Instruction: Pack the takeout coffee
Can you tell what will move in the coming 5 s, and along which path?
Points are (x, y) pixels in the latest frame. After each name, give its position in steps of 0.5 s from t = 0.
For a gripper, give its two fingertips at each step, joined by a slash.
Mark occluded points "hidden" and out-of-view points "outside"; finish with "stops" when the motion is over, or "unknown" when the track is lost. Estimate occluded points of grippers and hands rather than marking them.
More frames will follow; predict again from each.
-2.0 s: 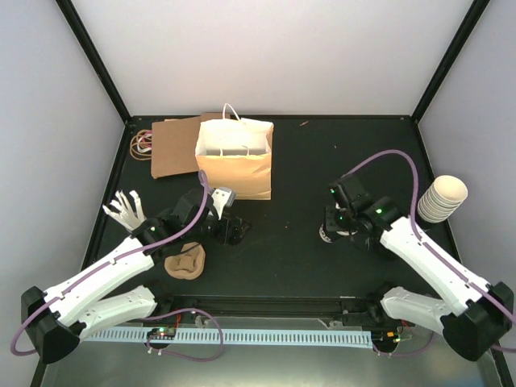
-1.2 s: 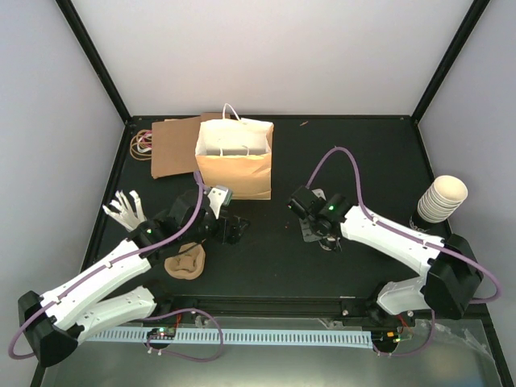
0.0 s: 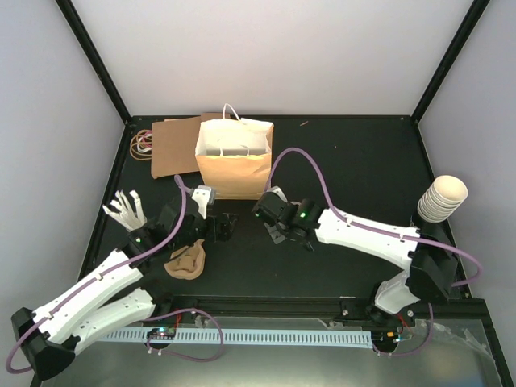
robot's right gripper: (280, 221)/(281, 221) (278, 222)/(279, 222) (277, 223)/(279, 222) (277, 224)/(280, 222) (272, 222)/(286, 214) (282, 201)/(316, 192) (297, 200)/(330, 194) (312, 191)/(346, 192) (324, 184)/(359, 191) (339, 189)/(372, 200) (373, 212)/(400, 233)

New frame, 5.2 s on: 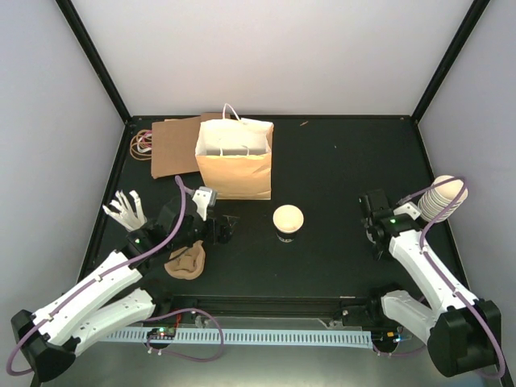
robot's left gripper: (212, 213)/(239, 220) (214, 210)/(240, 217) (213, 210)/(240, 217) (214, 210)/(241, 217) (213, 209)/(240, 216) (213, 209)/(240, 216) (212, 207)/(239, 217) (218, 206)/(244, 216) (227, 212)/(251, 222) stops
robot's right gripper: (379, 218)/(404, 240) (384, 224)/(407, 248) (383, 222)/(405, 246) (381, 225)/(402, 249) (347, 222)/(370, 242) (329, 210)/(355, 228) (364, 211)/(391, 232) (377, 215)/(400, 239) (370, 225)/(392, 248) (369, 219)/(389, 240) (372, 220)/(387, 235)

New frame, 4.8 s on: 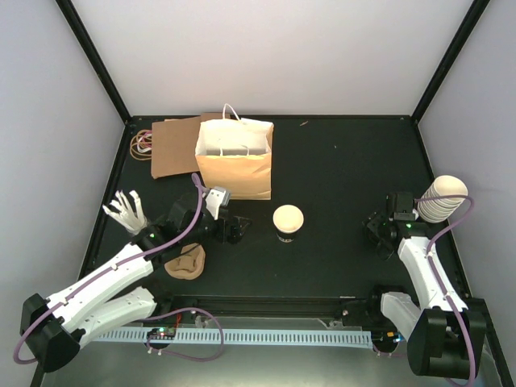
robot's right gripper: (371, 220)/(388, 237) (373, 221)/(383, 231) (373, 222)/(379, 228) (375, 221)/(378, 225) (375, 221)/(377, 222) (377, 218)/(378, 219) (375, 217)/(379, 221) (375, 217)/(381, 223) (374, 219)/(378, 223) stops

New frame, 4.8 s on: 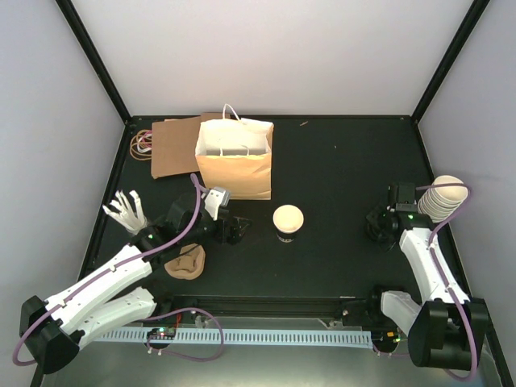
black cup lid: (380, 227) (357, 217) (334, 210) (330, 215) (344, 220) (345, 226) (348, 221) (343, 212) (310, 217) (294, 219) (287, 219)
black cup lid: (380, 229) (357, 218) (333, 211) (328, 217) (344, 222) (345, 230) (350, 231) stops
robot's left gripper: (228, 213)/(251, 222) (228, 213)/(251, 222) (228, 214)/(252, 222) (233, 215)/(257, 220) (234, 214)/(258, 219) (233, 212)/(256, 218) (233, 213)/(256, 218) (233, 213)/(256, 219) (232, 213)/(256, 217) (238, 218)/(260, 221) (240, 217)/(261, 220)
robot's right gripper: (376, 218)/(377, 219) (371, 210)/(373, 211) (329, 206)/(330, 207) (317, 211)/(319, 211) (344, 224)/(345, 224) (340, 226)/(341, 226) (342, 215)/(343, 215) (336, 213)/(338, 213) (305, 217)/(307, 217) (287, 221)/(289, 220) (282, 224)/(284, 223)

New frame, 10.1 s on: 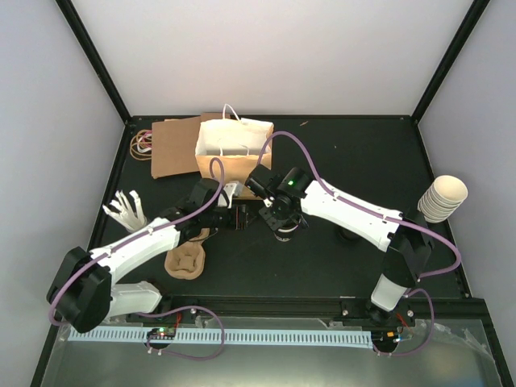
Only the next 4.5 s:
robot's right gripper: (275, 218)/(278, 216) (275, 221)/(277, 219) (276, 221)/(280, 218) (272, 223)/(284, 213) (267, 223)/(294, 204) (270, 219)/(295, 203) (272, 219)/(296, 205) stops

